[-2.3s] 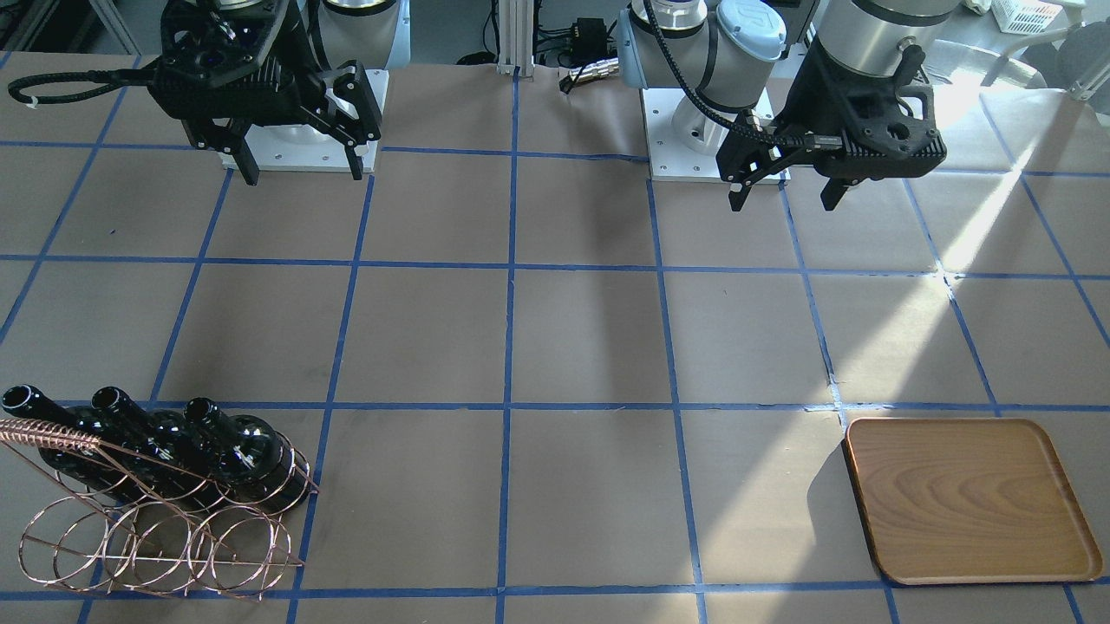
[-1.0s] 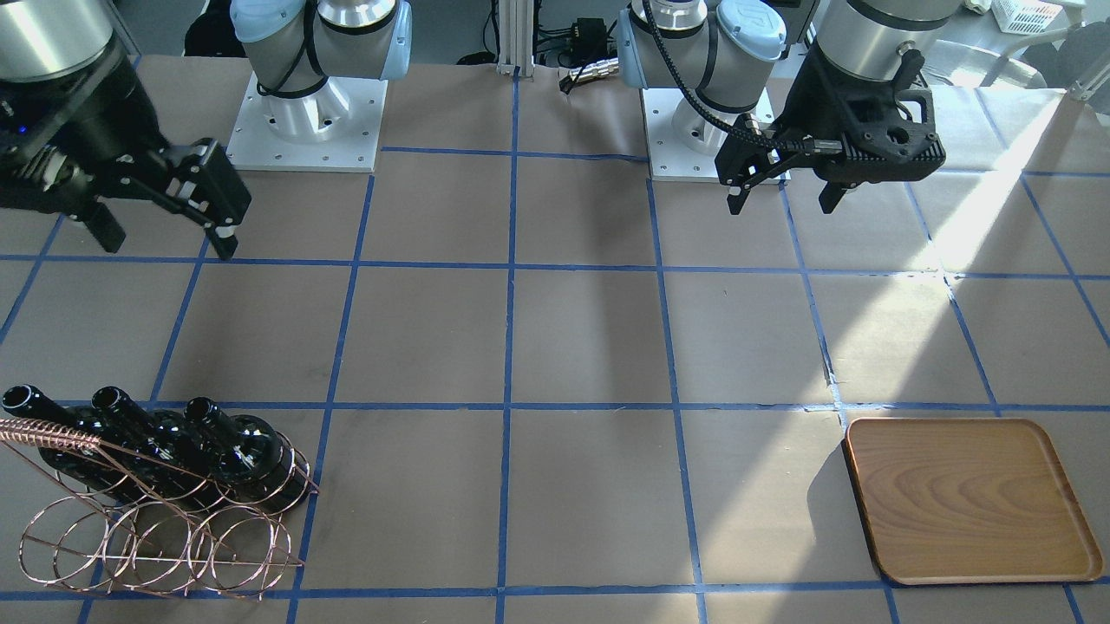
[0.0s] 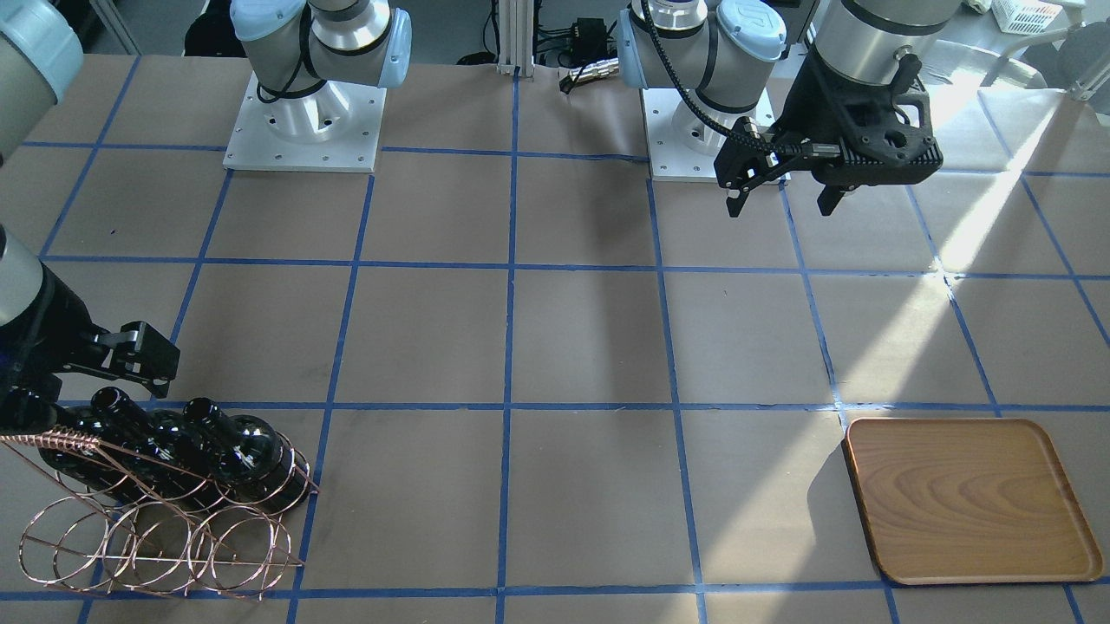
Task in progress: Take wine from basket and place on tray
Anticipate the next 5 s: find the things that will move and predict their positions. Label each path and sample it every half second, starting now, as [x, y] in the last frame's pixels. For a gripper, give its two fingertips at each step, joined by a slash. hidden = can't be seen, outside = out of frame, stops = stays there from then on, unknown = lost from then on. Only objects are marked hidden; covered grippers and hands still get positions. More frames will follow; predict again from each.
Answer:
dark wine bottle: [163, 444] [163, 444] [163, 444] [163, 444] [163, 444] [141, 419] [113, 386] [166, 338] [273, 325] [397, 331] [520, 337]
robot's left gripper: [818, 210]/[735, 211] [818, 209]/[735, 210] [819, 209]/[735, 210] [818, 209]/[735, 210] [818, 209]/[735, 210] [819, 210]/[736, 211] [817, 211]/[735, 211] [824, 211]/[741, 212] [829, 211]/[746, 212] [841, 212]/[759, 215] [905, 214]/[823, 219]
robot's right gripper: [159, 381]/[57, 383] [161, 398]/[65, 405] [163, 419]/[77, 424] [162, 421]/[88, 424] [149, 422]/[110, 425] [133, 419]/[100, 421] [85, 350]/[46, 351] [119, 274]/[81, 274] [279, 288]/[249, 285] [438, 302]/[411, 297] [538, 297]/[512, 292]

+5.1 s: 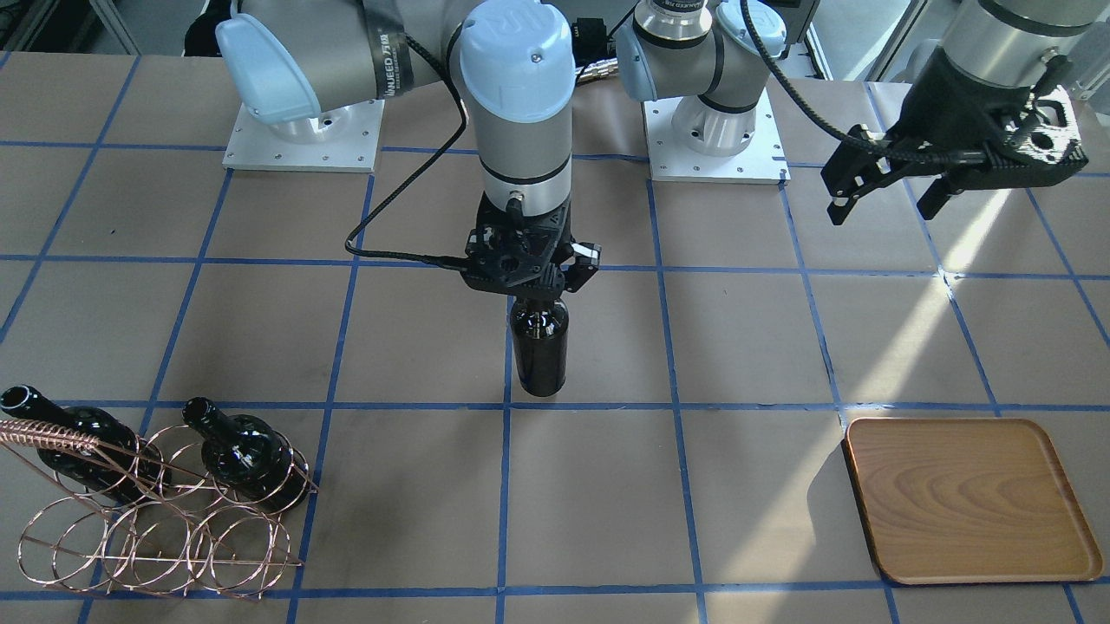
dark wine bottle: [539, 338] [596, 343] [653, 347] [663, 344] [657, 339] [658, 338] [661, 341] stops
robot's left gripper: [918, 215]/[836, 219] [959, 212]/[879, 218] [979, 209]/[901, 219] [978, 210]/[900, 219] [976, 210]/[898, 219] [974, 208]/[896, 217] [965, 205]/[888, 213] [963, 207]/[886, 215] [949, 208]/[873, 214] [906, 215]/[823, 217] [808, 229]/[725, 225]
robot's right gripper: [550, 299]/[525, 295] [613, 303]/[587, 299] [674, 311]/[648, 308] [690, 309]/[664, 307] [678, 303]/[653, 301] [679, 304]/[653, 302] [679, 304]/[654, 302] [699, 300]/[642, 295] [685, 264]/[607, 260] [520, 216]/[434, 207] [344, 167]/[254, 158]

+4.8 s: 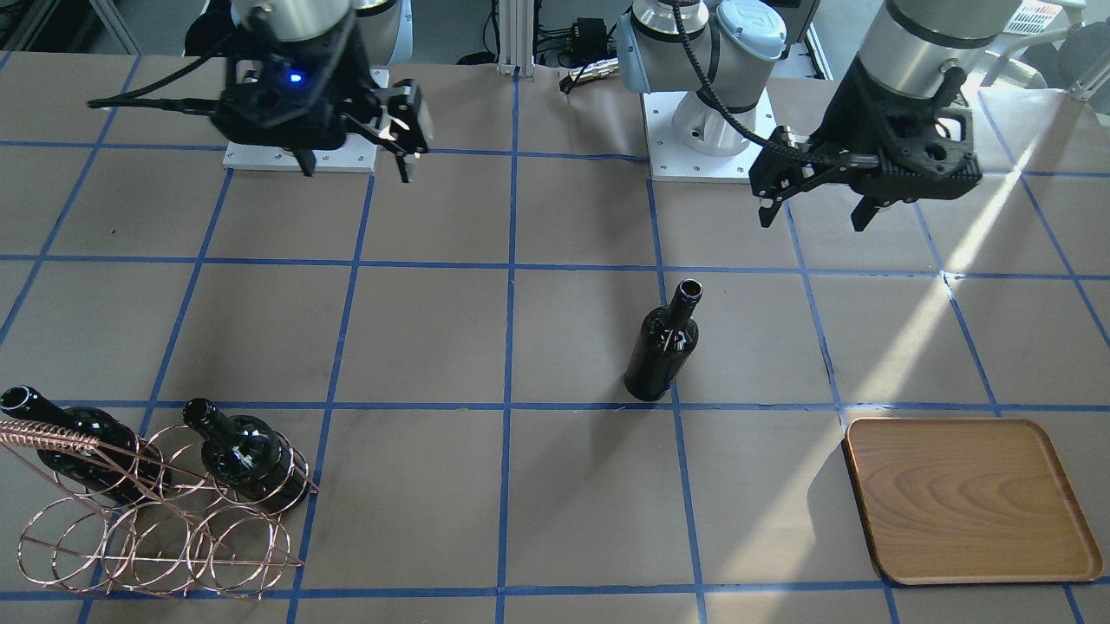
robot's left gripper: [849, 225]/[765, 222] [767, 245]/[685, 240] [733, 268]/[658, 262] [719, 285]/[652, 279] [702, 292]/[657, 288] [673, 294]/[673, 294] [685, 292]/[666, 291] [717, 297]/[649, 292] [710, 305]/[655, 301] [706, 301]/[657, 298] [694, 303]/[668, 300]
robot's right gripper: [406, 175]/[317, 168] [299, 173]/[212, 161] [276, 200]/[181, 187] [251, 220]/[150, 204] [261, 229]/[161, 216] [257, 244]/[153, 233] [252, 241]/[147, 229] [254, 240]/[152, 227] [257, 239]/[156, 227] stops

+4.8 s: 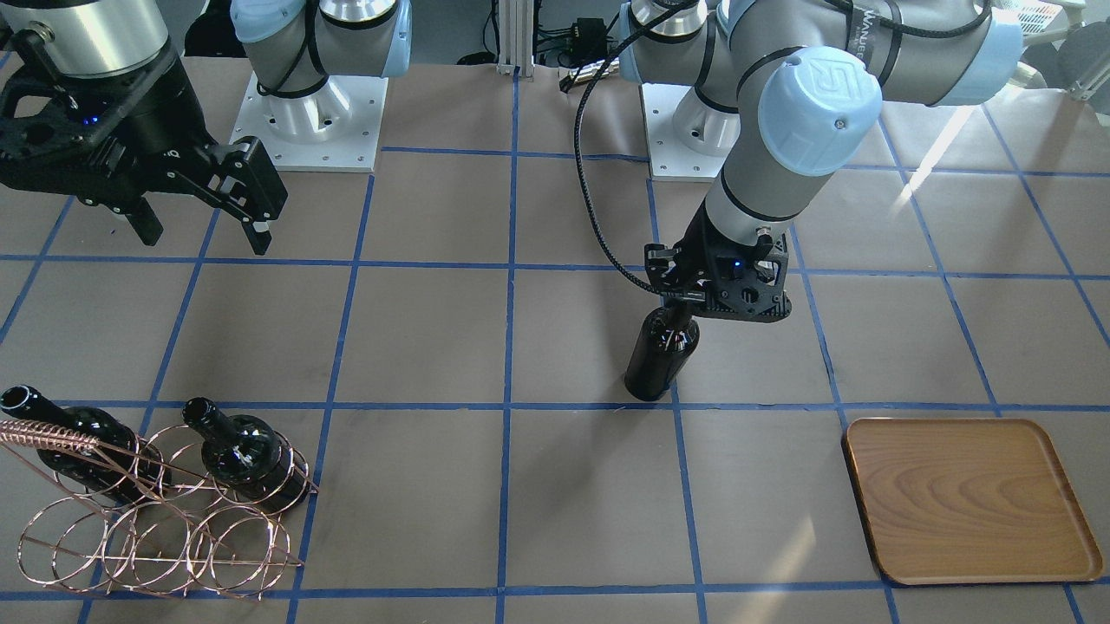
dark wine bottle: [664, 345] [717, 343] [771, 342] [891, 382] [1010, 422] [1028, 464] [1024, 478] stops
robot's left gripper: [698, 302]/[664, 299] [701, 300]/[675, 298] [815, 289]/[786, 287] [993, 312]/[962, 309] [1104, 367]/[1072, 361] [1108, 426]/[1079, 419] [1105, 437]/[1076, 429] [1103, 437]/[1074, 429] [1108, 437]/[1064, 425] outside/[1054, 381] outside/[1040, 313]

